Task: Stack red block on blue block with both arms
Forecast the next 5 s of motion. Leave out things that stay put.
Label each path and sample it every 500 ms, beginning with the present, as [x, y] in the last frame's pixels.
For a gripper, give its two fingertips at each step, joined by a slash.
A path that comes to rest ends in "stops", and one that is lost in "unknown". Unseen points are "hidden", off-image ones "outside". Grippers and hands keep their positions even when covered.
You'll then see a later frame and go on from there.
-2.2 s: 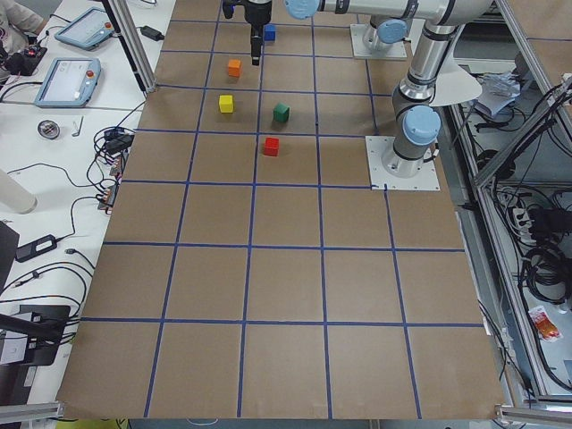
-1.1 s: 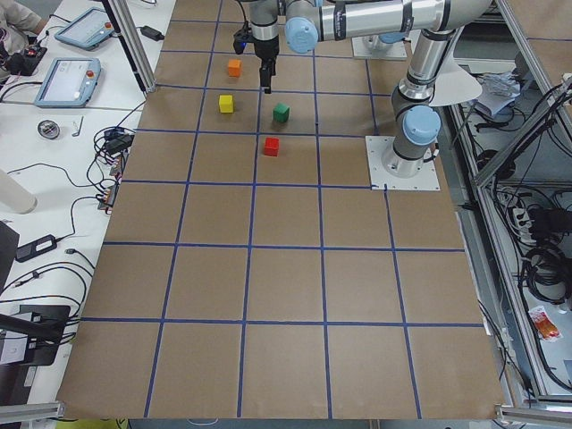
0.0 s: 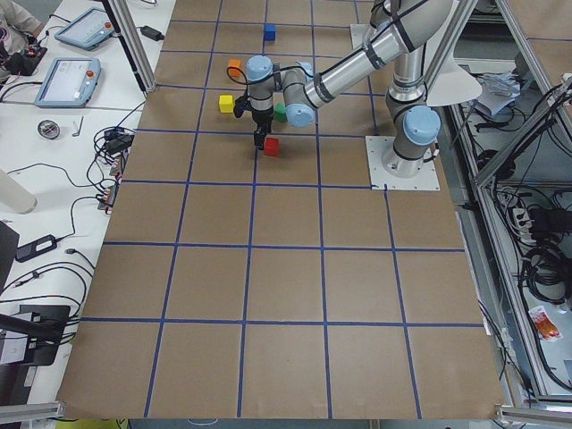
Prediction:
red block: [271, 147] [265, 129] [260, 111] [257, 95] [262, 84] stops
robot's left gripper: [262, 149]/[269, 133] [265, 152]/[270, 138] [259, 136]/[262, 127] [253, 95]/[254, 86] [261, 85]/[261, 77] [260, 87]/[260, 76] [246, 69]/[246, 52] [251, 57]/[256, 39] [258, 60]/[264, 42] stops
robot's right gripper: outside outside outside outside outside outside outside outside [265, 33]/[269, 21] [264, 62]/[266, 49] [262, 79]/[262, 66]

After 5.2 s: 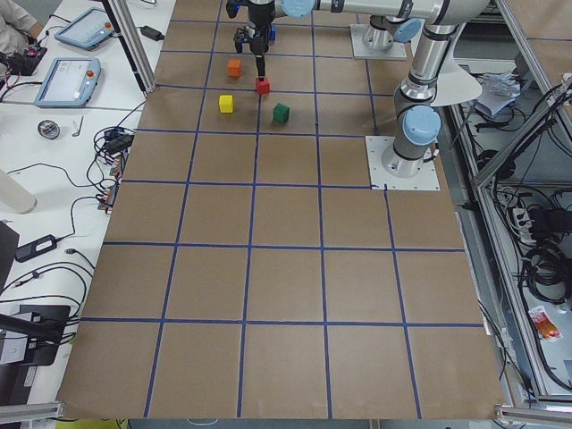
red block: [262, 85] [262, 85] [263, 77] [267, 54] [271, 30] [273, 20] [271, 21] stops
robot's right gripper: [263, 82]/[262, 69] [266, 89]/[264, 76] [267, 90]/[265, 80] [269, 73]/[268, 65] [274, 33]/[275, 25] [280, 22]/[280, 15] [278, 24]/[277, 17] [275, 25]/[273, 18] stops

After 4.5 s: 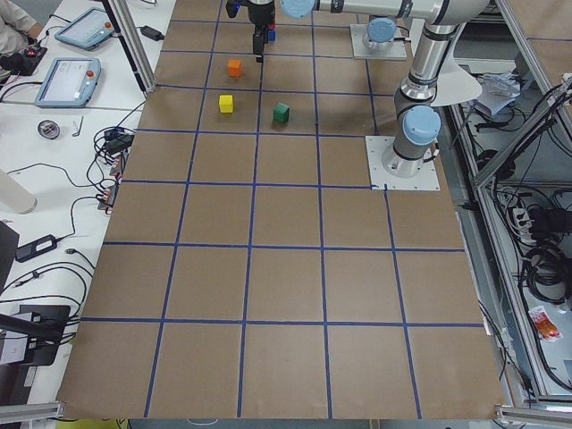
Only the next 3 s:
robot's right gripper: [274, 27]/[273, 21] [275, 27]/[274, 21] [275, 28]/[273, 18] [277, 14]/[276, 4] outside outside outside

